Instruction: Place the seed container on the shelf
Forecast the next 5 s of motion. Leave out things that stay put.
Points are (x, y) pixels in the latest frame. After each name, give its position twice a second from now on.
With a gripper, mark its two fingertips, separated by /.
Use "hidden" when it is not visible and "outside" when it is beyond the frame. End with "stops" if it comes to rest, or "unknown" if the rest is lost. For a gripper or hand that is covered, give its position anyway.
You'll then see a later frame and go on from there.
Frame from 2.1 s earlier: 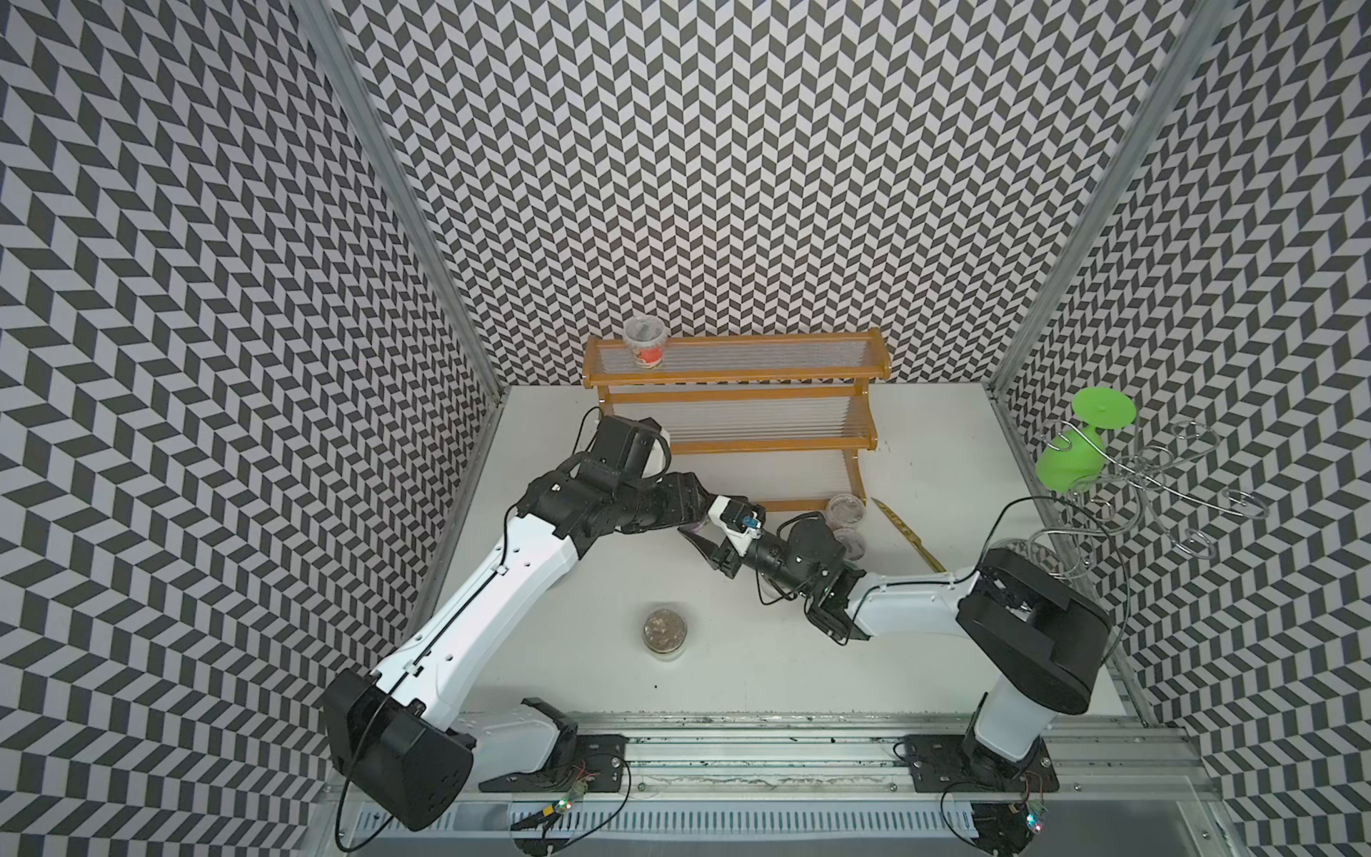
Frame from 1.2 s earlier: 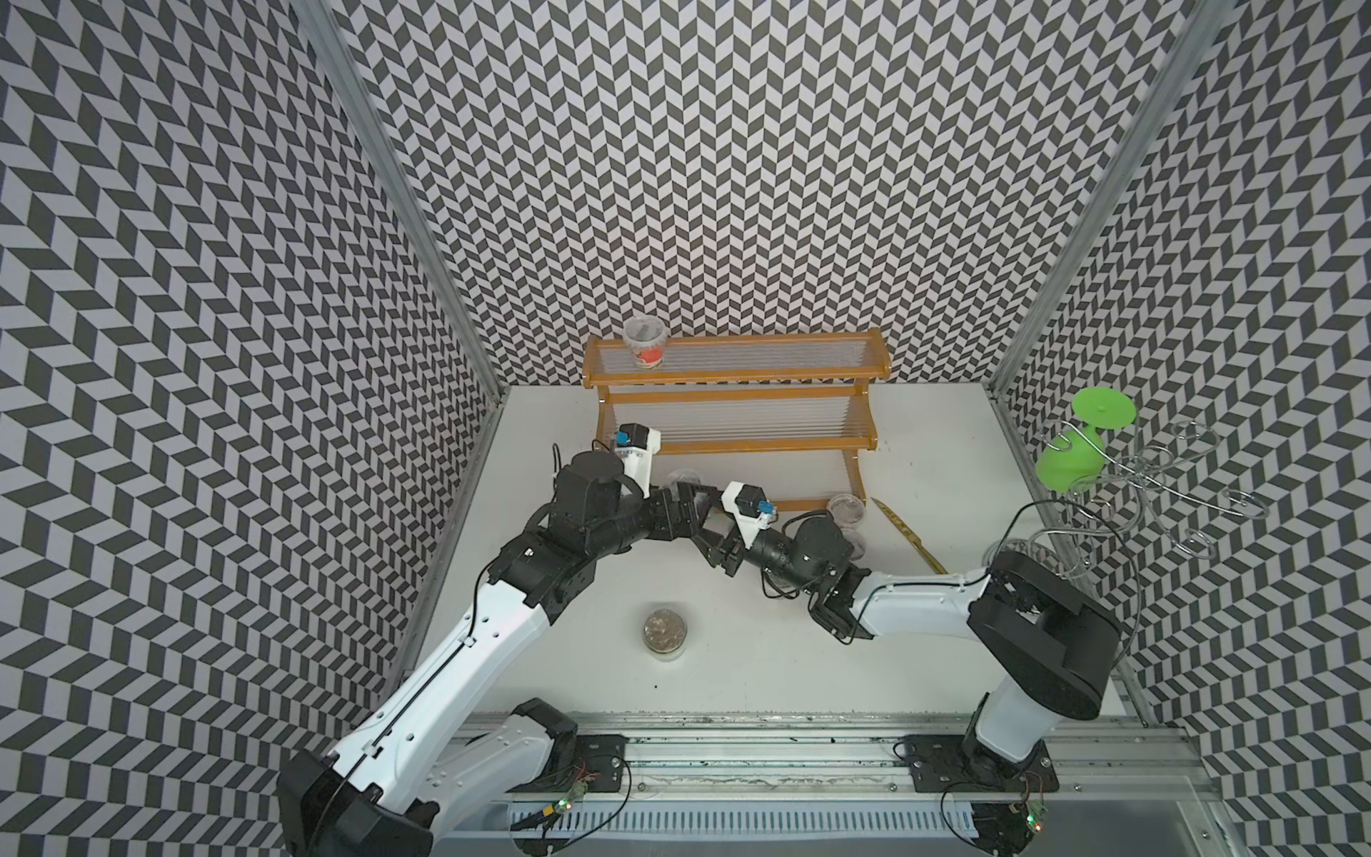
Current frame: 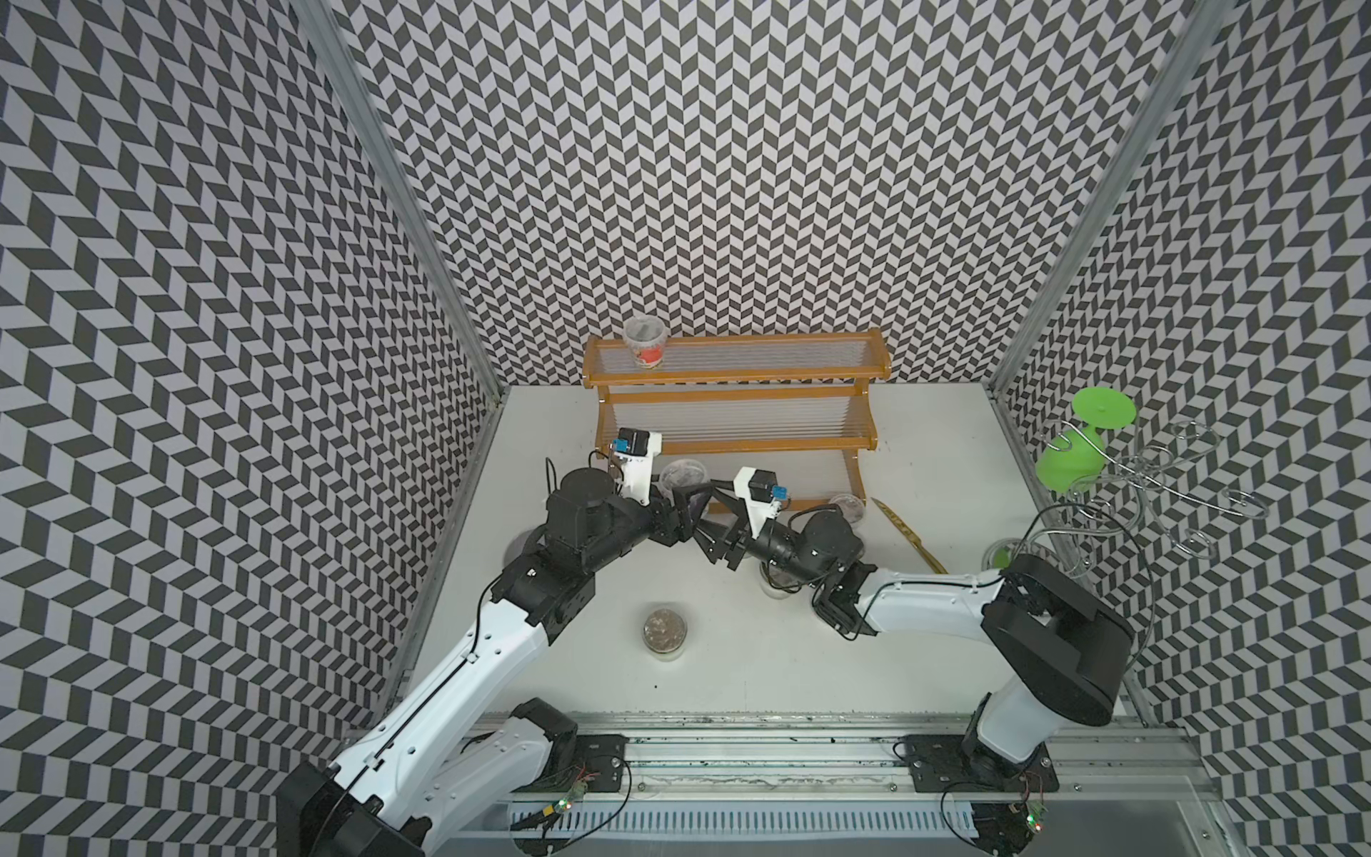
clear cup with purple label: (683, 482) (675, 446) (694, 371) hidden hidden hidden hidden hidden hidden hidden hidden
robot's left gripper: (677, 478)/(711, 487) (664, 442)/(700, 446) (682, 371)/(719, 364) (693, 338)/(731, 329) (693, 340)/(731, 331) (688, 342)/(726, 334) (679, 340)/(717, 331) (677, 340)/(715, 331) (672, 343)/(718, 332) stops
robot's right gripper: (679, 517)/(701, 484) (704, 525)/(732, 490) (738, 519)/(773, 484) (755, 525)/(791, 490) stops

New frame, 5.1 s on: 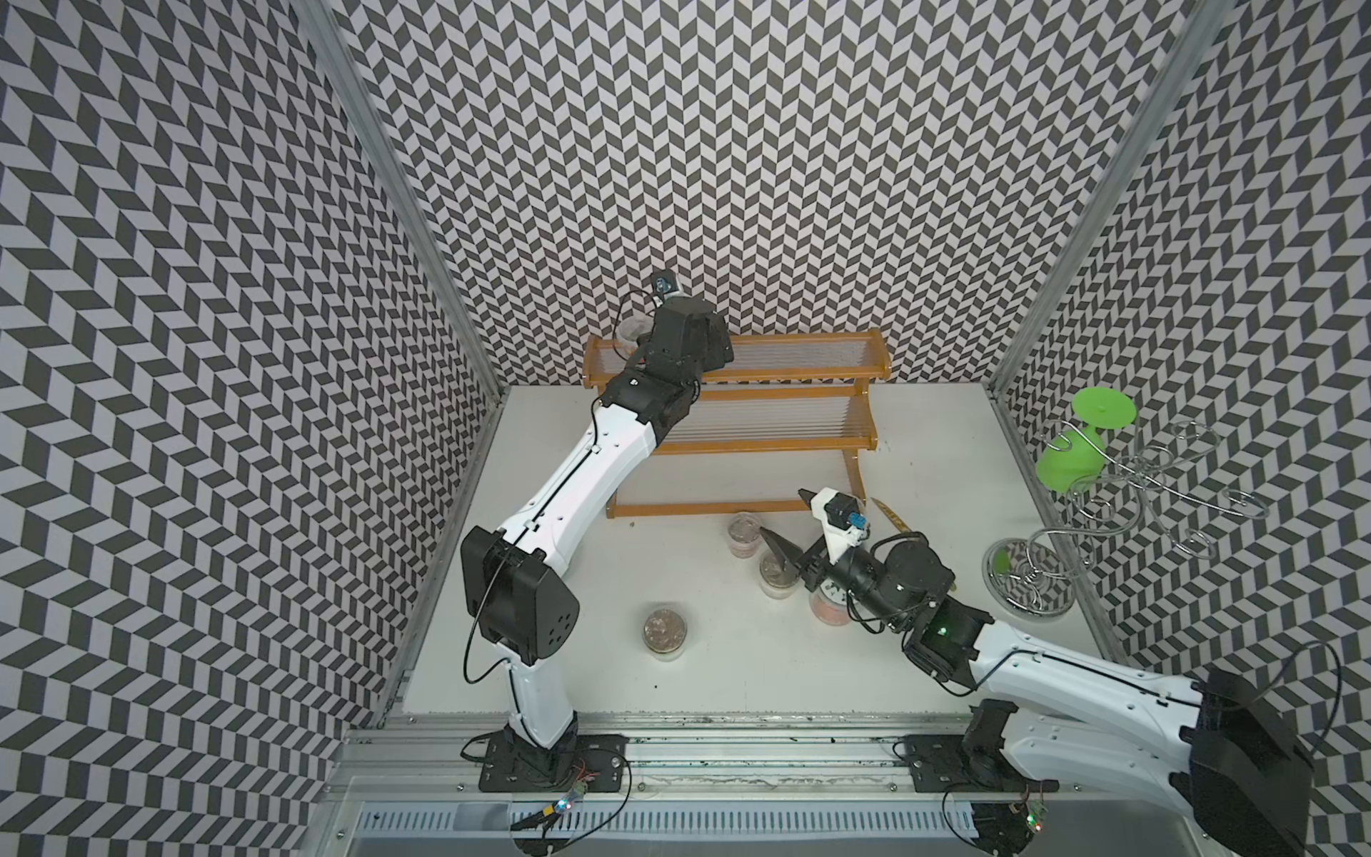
clear cup with orange label: (743, 533) (743, 533) (743, 533) (743, 533) (743, 533) hidden hidden hidden (720, 546) stops
robot's left gripper: (664, 335)/(713, 323) (655, 319)/(709, 305) (636, 324)/(697, 317) (598, 384)/(658, 381) (632, 510)/(678, 515) (638, 529)/(682, 529) (652, 542)/(695, 542) (655, 543)/(698, 543) (631, 537)/(679, 533) stops
robot's right gripper: (762, 528)/(799, 494) (762, 529)/(799, 494) (770, 520)/(813, 484) (767, 502)/(809, 473) (741, 541)/(776, 516) (722, 536)/(761, 514) (726, 540)/(765, 521) (713, 554)/(749, 534) (728, 562)/(756, 525) (723, 556)/(738, 511) (714, 564)/(727, 515)

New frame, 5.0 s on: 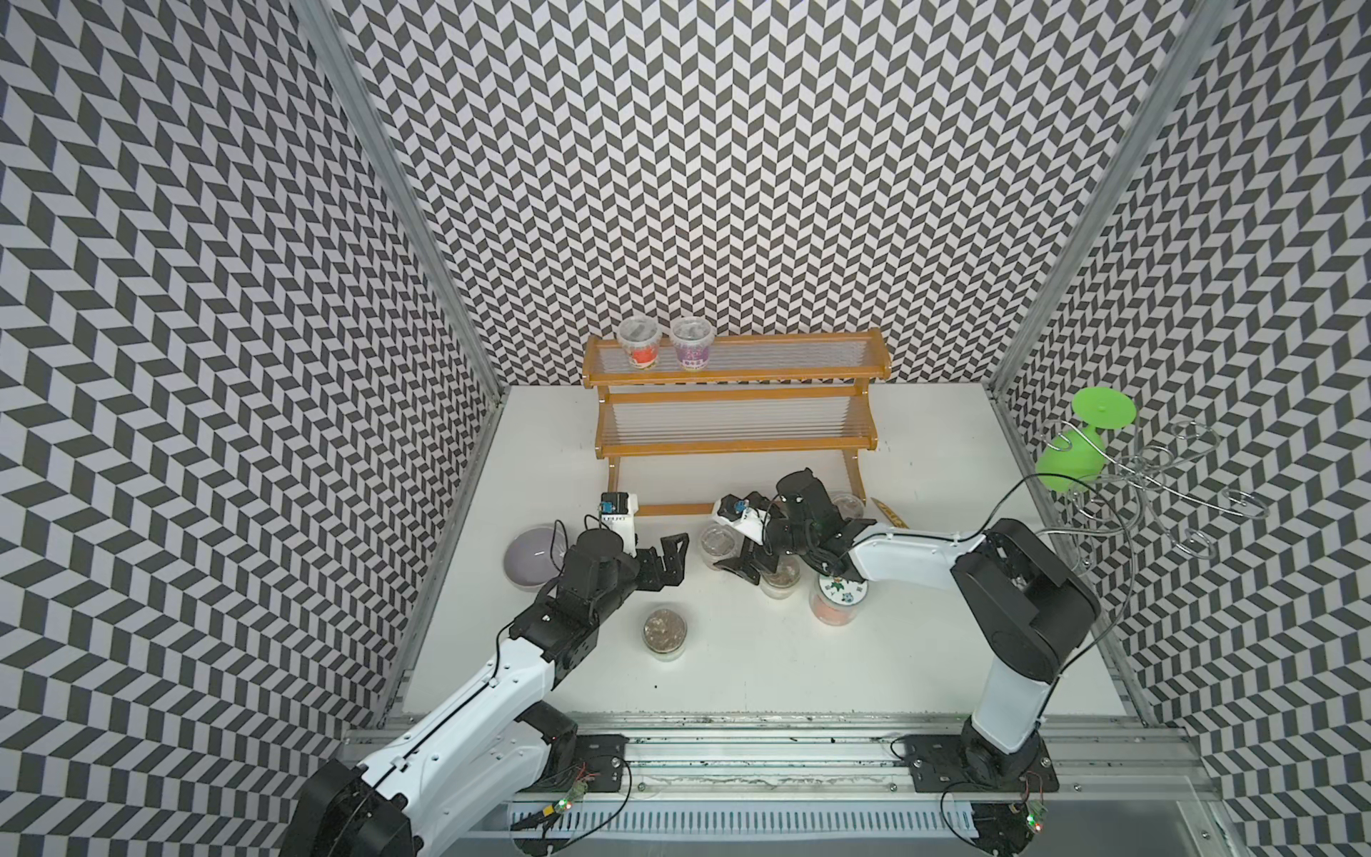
clear cup with orange label: (718, 546) (718, 545) (719, 543) (726, 525) (738, 503) (742, 498) (745, 496) (745, 495) (745, 496) (745, 497) (728, 506)
robot's left gripper: (636, 537)/(686, 537) (636, 536)/(685, 537) (635, 535)/(685, 538) (642, 522)/(691, 543) (679, 528)/(715, 565) (711, 510)/(750, 549) (714, 490)/(757, 521) (722, 487)/(761, 515) stops
robot's right gripper: (715, 565)/(728, 515) (711, 563)/(722, 522) (710, 561)/(719, 526) (714, 537)/(727, 502) (726, 515)/(743, 480) (732, 507)/(754, 476) stops

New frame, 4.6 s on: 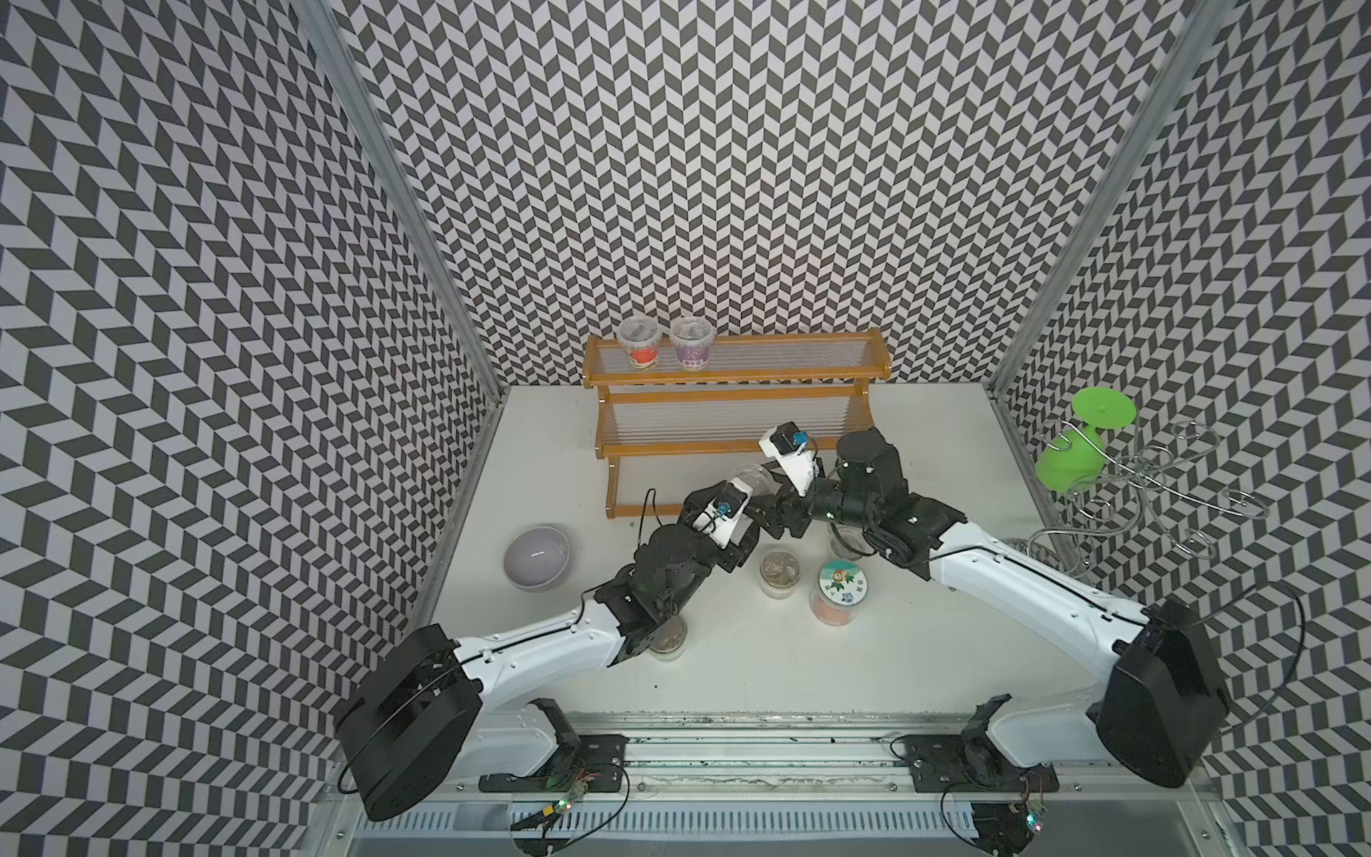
clear cup with orange label: (745, 497) (722, 509) (699, 520) (674, 542) (647, 578) (619, 615) (623, 615) (633, 610) stops
robot's left gripper: (725, 483)/(762, 509) (727, 484)/(760, 508) (723, 483)/(754, 503) (622, 510)/(659, 507) (603, 538)/(637, 518) (606, 569)/(636, 545) (573, 561)/(613, 525) (490, 543)/(534, 495) (485, 539)/(532, 493) (503, 535)/(551, 493) (482, 543)/(530, 498)
robot's right gripper: (735, 504)/(758, 472) (735, 504)/(759, 471) (739, 496)/(766, 465) (722, 532)/(754, 518) (649, 565)/(683, 543) (630, 599)/(658, 569) (630, 592)/(660, 564) (606, 604)/(644, 576) (615, 603)/(649, 579) (625, 563)/(660, 542) (604, 595)/(647, 572)

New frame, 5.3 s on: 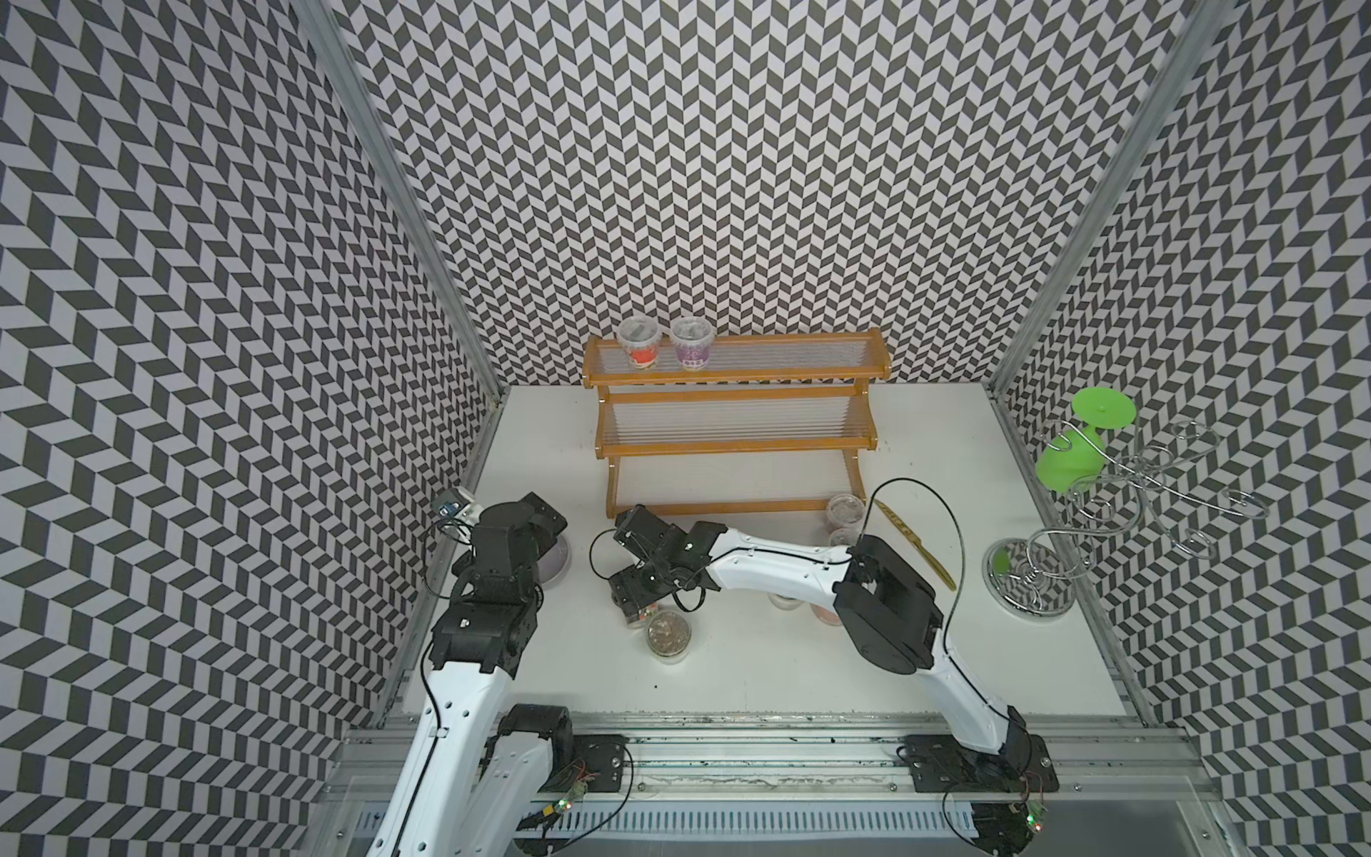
clear cup with orange label: (643, 604) (647, 602) (662, 570) hidden (758, 362) (745, 345) stops
robot's left gripper: (482, 543)/(531, 498) (485, 541)/(533, 497) (496, 536)/(544, 495) (606, 497)/(644, 490) (690, 486)/(723, 492) (699, 466)/(732, 471) stops
robot's right gripper: (615, 597)/(654, 576) (621, 596)/(655, 577) (636, 559)/(672, 541) (709, 444)/(749, 434) (742, 348)/(785, 343) (726, 335)/(767, 326) (724, 330)/(766, 318) (718, 331)/(767, 315) (718, 329)/(773, 312) (746, 339)/(790, 327) (746, 355)/(781, 343)

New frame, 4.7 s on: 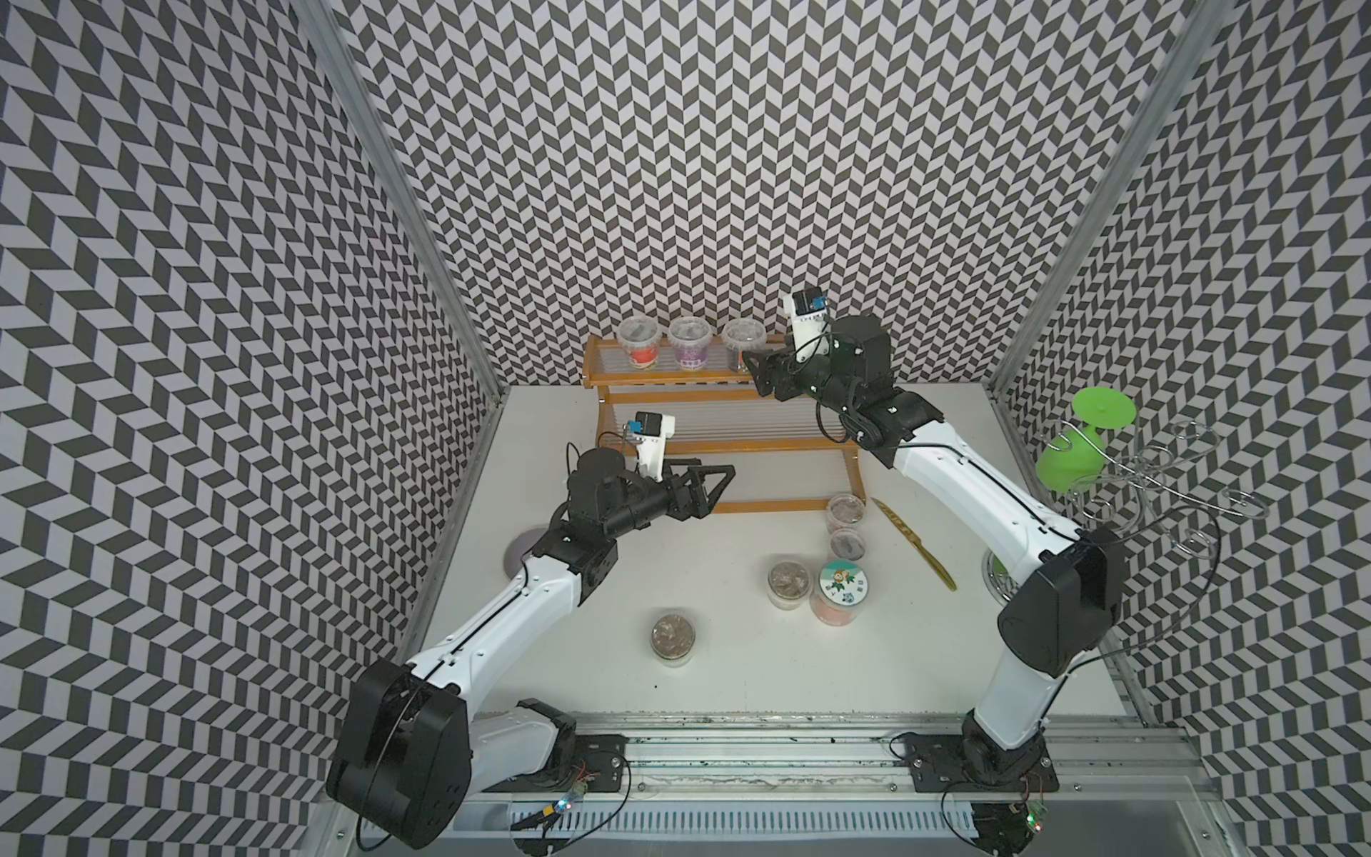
robot's left gripper: (701, 463)/(733, 471) (701, 463)/(733, 472) (701, 464)/(733, 472) (700, 465)/(733, 473) (700, 466)/(733, 473) (700, 469)/(733, 475) (700, 470)/(733, 476) (699, 470)/(733, 476) (699, 469)/(732, 476) (710, 491)/(744, 506) (747, 526)/(785, 560)
robot's right gripper: (744, 353)/(785, 340) (744, 357)/(777, 345) (739, 359)/(769, 347) (733, 363)/(763, 349) (728, 363)/(756, 349) (727, 363)/(755, 350) (733, 358)/(764, 346) (732, 366)/(763, 352) (730, 371)/(760, 356) (824, 406)/(875, 391) (843, 509)/(888, 514)

